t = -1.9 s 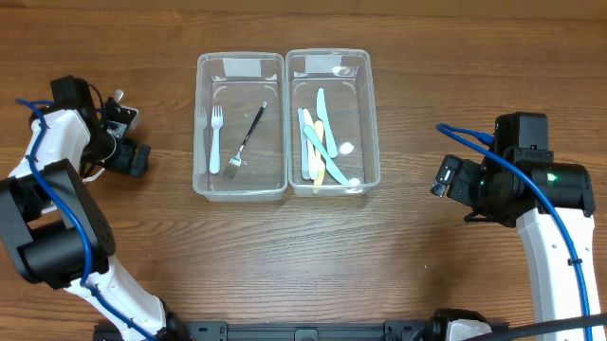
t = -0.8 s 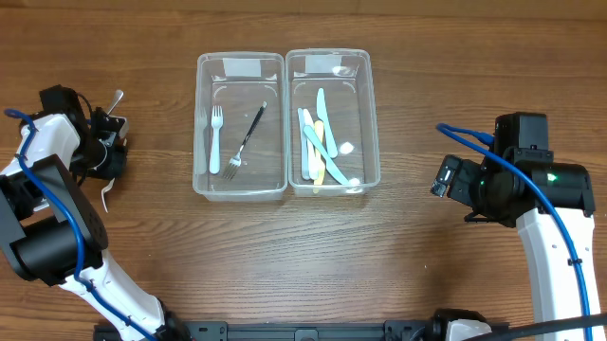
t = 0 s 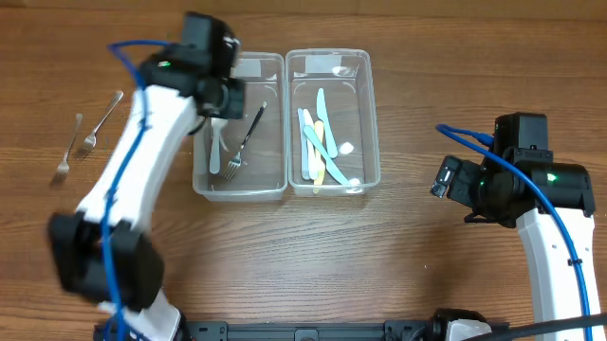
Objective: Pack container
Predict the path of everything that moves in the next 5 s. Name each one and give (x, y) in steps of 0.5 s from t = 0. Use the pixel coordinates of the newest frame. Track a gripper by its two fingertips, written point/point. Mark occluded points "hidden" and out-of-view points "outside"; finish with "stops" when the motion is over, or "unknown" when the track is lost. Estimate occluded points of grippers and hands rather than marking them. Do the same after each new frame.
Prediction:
white plastic fork: (220, 112) (232, 140) stops
large metal fork: (101, 125) (101, 125) (101, 125) (101, 125) (106, 125) (113, 130) (151, 63) (216, 118) (255, 152) stops
robot's left gripper: (224, 100)/(224, 100) (214, 106)/(254, 113) (35, 83)/(94, 83) (85, 114)/(127, 117) (101, 129)/(125, 131) (113, 135)/(114, 135) (143, 82)/(143, 82) (243, 139)/(247, 139) (175, 101)/(219, 104) (1, 158)/(54, 134) (39, 157)/(86, 156)

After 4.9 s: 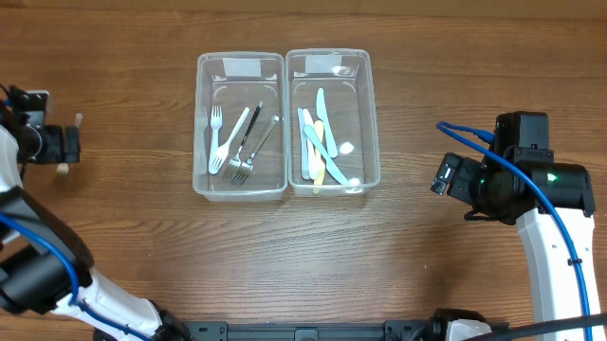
slim metal fork: (67, 151) (67, 151) (70, 151) (75, 151) (95, 120) (207, 104) (261, 134) (267, 141) stops
robot's left gripper: (30, 152)/(79, 149) (55, 158)/(98, 159) (60, 152)/(96, 153) (80, 153)/(82, 153) (87, 152)/(87, 152) (214, 111)/(215, 111) (242, 142)/(242, 142) (141, 59)/(202, 58) (92, 74)/(156, 68) (81, 182)/(145, 168) (96, 221)/(156, 209)
robot's right gripper: (438, 180)/(485, 200) (438, 180)/(485, 200) (438, 182)/(485, 202) (438, 182)/(485, 202) (439, 169)/(486, 189) (439, 163)/(486, 183) (439, 163)/(486, 183) (424, 109)/(472, 120) (433, 98)/(484, 107) (434, 180)/(486, 188) (427, 199)/(477, 207)

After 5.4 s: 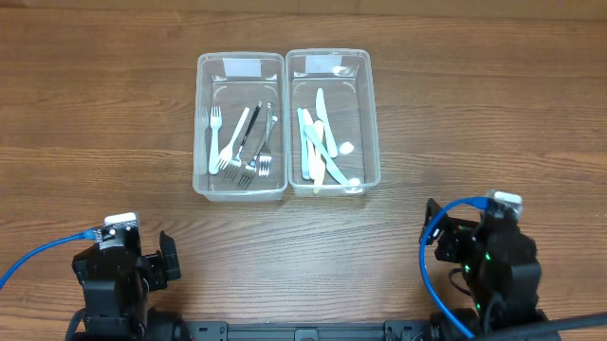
robot's left gripper: (103, 246)/(161, 236) (104, 246)/(161, 236) (104, 246)/(161, 236) (104, 246)/(161, 236) (102, 243)/(161, 232) (135, 184)/(192, 190) (145, 184)/(198, 192) stops
robot's right gripper: (429, 203)/(480, 211) (436, 180)/(484, 181) (427, 184)/(472, 189) stops

